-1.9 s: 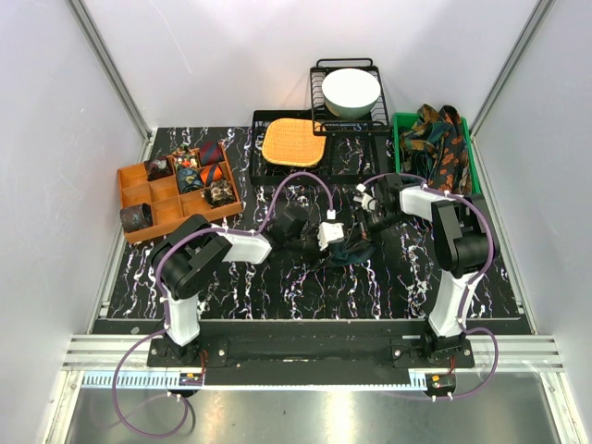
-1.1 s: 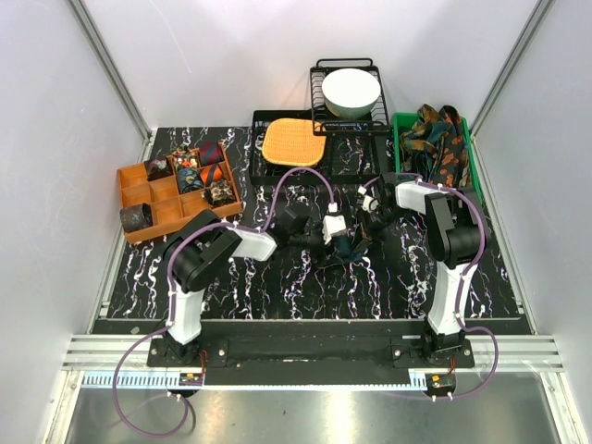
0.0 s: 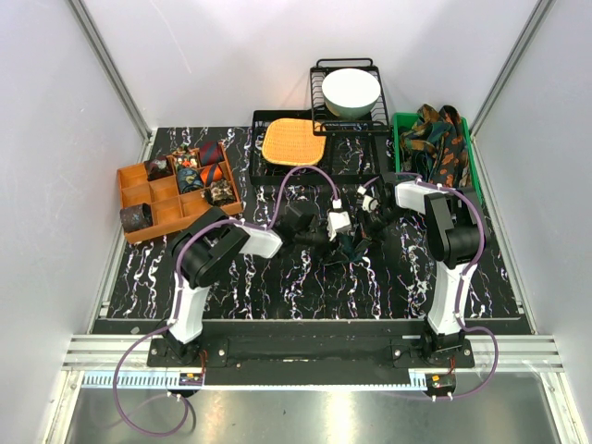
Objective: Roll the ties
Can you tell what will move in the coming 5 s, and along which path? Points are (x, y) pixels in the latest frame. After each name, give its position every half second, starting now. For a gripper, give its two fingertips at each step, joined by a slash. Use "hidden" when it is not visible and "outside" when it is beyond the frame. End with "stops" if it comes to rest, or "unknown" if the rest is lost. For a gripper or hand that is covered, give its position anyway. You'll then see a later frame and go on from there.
right gripper: (358, 240)/(364, 243) (358, 240)/(364, 244) (361, 238)/(367, 252) (360, 235)/(365, 250) (355, 233)/(358, 248) (352, 237)/(354, 255) (353, 239)/(356, 257) (356, 235)/(358, 249) (353, 236)/(355, 250) (345, 241)/(347, 255) (345, 240)/(347, 252)

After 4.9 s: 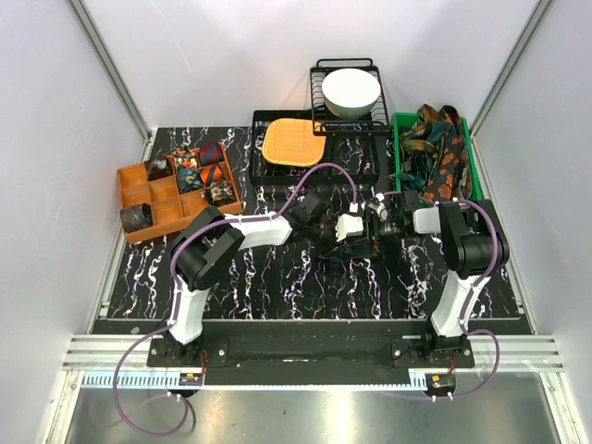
dark teal tie: (348, 249) (347, 247) (346, 246) (342, 244) (339, 242) (340, 227) (337, 226) (331, 236) stops
left gripper: (339, 256)/(351, 245) (338, 256)/(350, 245) (337, 255)/(349, 244) (323, 261)/(334, 247) (310, 266)/(320, 250) (303, 248)/(293, 237) (302, 238)/(300, 231) (298, 267)/(304, 244) (311, 264)/(319, 243) (322, 256)/(331, 237) (327, 253)/(334, 235)
right gripper: (345, 241)/(347, 253) (345, 237)/(349, 248) (344, 237)/(348, 247) (344, 237)/(347, 244) (344, 237)/(346, 241) (348, 223)/(349, 226) (344, 223)/(346, 227) (340, 233)/(341, 238) (336, 235)/(338, 239) stops

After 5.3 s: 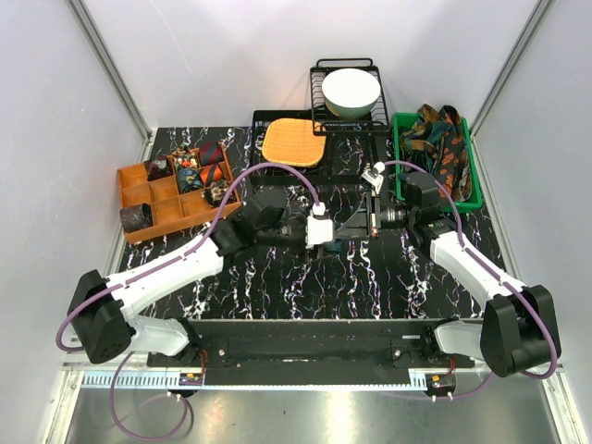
dark teal tie: (330, 237) (328, 230) (325, 223) (323, 218) (323, 218) (322, 217) (320, 216) (320, 218) (311, 220) (269, 215) (204, 203)
left gripper: (327, 253)/(334, 235) (313, 238)/(316, 226) (304, 225)/(302, 217) (312, 218)/(313, 209) (321, 224)/(324, 215) (323, 224)/(326, 215) (323, 223)/(326, 215) (322, 223)/(325, 216) (315, 224)/(317, 218) (274, 219)/(277, 212) (208, 206)/(213, 199)
right gripper: (334, 233)/(336, 237) (334, 226)/(335, 230) (334, 219)/(335, 224) (332, 215)/(334, 219) (329, 215)/(331, 219) (328, 213)/(330, 218) (328, 213)/(330, 218) (328, 215)/(330, 220) (326, 216)/(329, 225) (326, 218)/(329, 228) (326, 220)/(329, 230)

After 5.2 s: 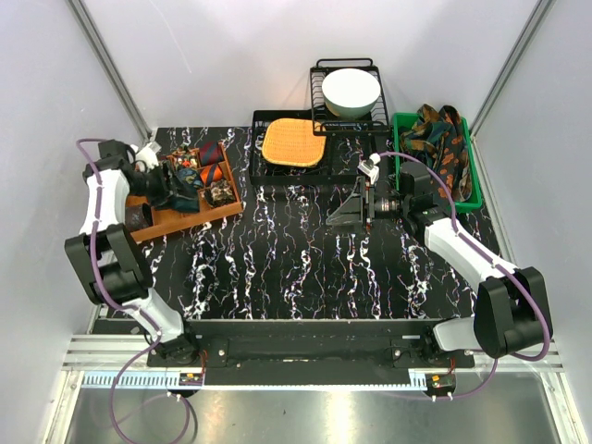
dark teal tie: (184, 200) (174, 204) (168, 210) stops
left gripper: (188, 203)/(193, 195) (177, 207)/(183, 200) (168, 213)/(176, 206) (165, 213)/(175, 208) (162, 213)/(174, 209) (160, 213)/(174, 209) (162, 208)/(176, 203) (163, 203)/(178, 197) (176, 191)/(184, 179) (208, 182)/(213, 167) (227, 199)/(232, 183)
right gripper: (327, 221)/(329, 230) (327, 221)/(329, 230) (326, 221)/(329, 230) (326, 221)/(329, 230) (326, 221)/(329, 230) (326, 221)/(329, 230) (326, 221)/(329, 230) (326, 221)/(329, 230) (327, 222)/(330, 232) (339, 226)/(344, 232) (361, 229)/(366, 233)

